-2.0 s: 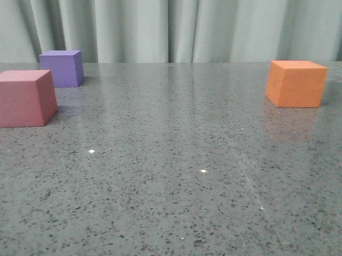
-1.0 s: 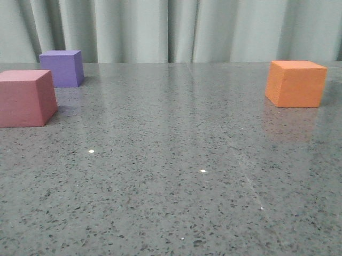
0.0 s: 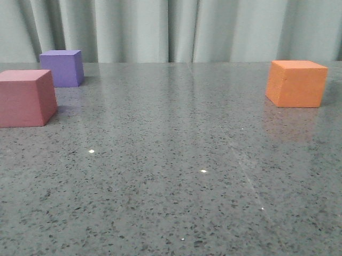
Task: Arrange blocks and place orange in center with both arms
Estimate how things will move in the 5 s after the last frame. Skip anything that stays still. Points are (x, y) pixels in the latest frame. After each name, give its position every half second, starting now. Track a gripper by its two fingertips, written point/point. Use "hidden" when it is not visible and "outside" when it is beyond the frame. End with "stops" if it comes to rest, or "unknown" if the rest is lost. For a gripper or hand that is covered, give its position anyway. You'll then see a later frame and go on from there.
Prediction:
orange block: (297, 84) (297, 84) (297, 84) (297, 84) (297, 84) (297, 84) (297, 84) (294, 80) (281, 60) (268, 40) (221, 39)
robot's right gripper: outside outside outside outside outside (282, 18)/(323, 25) (276, 53)/(316, 57) (271, 81)/(308, 85) (272, 83)/(305, 86) (260, 52)/(291, 56) (196, 34)/(226, 40)

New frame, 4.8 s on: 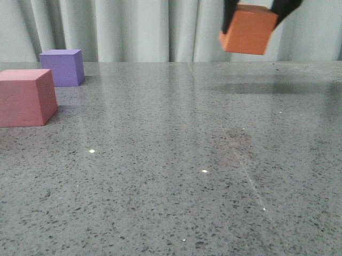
orange block: (248, 29) (180, 54) (179, 68) (178, 78) stops
robot's left gripper: outside outside outside outside outside outside outside outside outside outside (159, 12)/(174, 18)
robot's right gripper: (228, 28)/(258, 34) (163, 51)/(193, 57) (161, 68)/(190, 74) (158, 67)/(192, 74) (156, 39)/(193, 48) (165, 7)/(205, 16) (190, 19)/(235, 28) (250, 9)/(297, 22) outside stops

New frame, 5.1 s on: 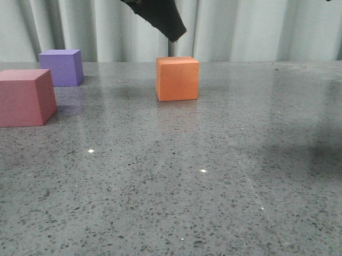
orange block: (178, 78) (178, 78) (178, 78) (176, 72) (177, 24) hidden hidden (25, 18) (36, 51) (39, 62) (41, 70)
robot's left gripper: (162, 20)/(176, 27) (168, 46)/(183, 54) (170, 64)/(184, 72) (173, 65)/(181, 70) (168, 4)/(180, 4) outside outside (10, 7)/(36, 4) (28, 49)/(52, 46) (32, 66)/(57, 63) (34, 70)/(58, 66)

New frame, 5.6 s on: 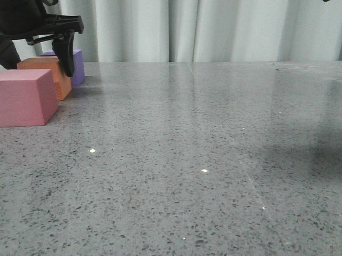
robot's left gripper: (32, 75)/(67, 70) (19, 15)/(56, 7) outside outside outside outside outside outside outside outside outside

